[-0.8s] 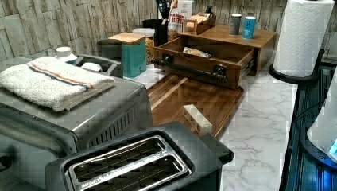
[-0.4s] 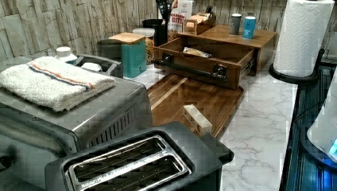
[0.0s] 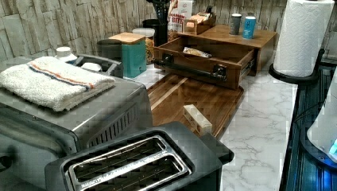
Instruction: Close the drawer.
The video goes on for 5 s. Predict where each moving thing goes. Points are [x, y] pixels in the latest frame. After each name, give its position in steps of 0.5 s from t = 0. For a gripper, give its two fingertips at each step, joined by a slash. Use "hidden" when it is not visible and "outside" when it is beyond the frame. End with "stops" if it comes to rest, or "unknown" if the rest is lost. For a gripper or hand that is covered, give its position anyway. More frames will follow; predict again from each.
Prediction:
wooden drawer with black handle: [205, 60] [205, 60] [205, 60] [205, 60] [205, 60] [205, 60] [208, 58] [211, 55] [217, 50] [222, 47] [223, 46]
black robot gripper: [163, 24]/[160, 23] [162, 39]/[159, 38] [166, 56]/[163, 55] [177, 74]/[174, 73] [187, 92]/[184, 91] [182, 87]/[179, 86] [185, 84]/[182, 83] [189, 78]/[186, 77] [192, 70]/[189, 69] [201, 65]/[197, 64] [202, 63]/[199, 62]

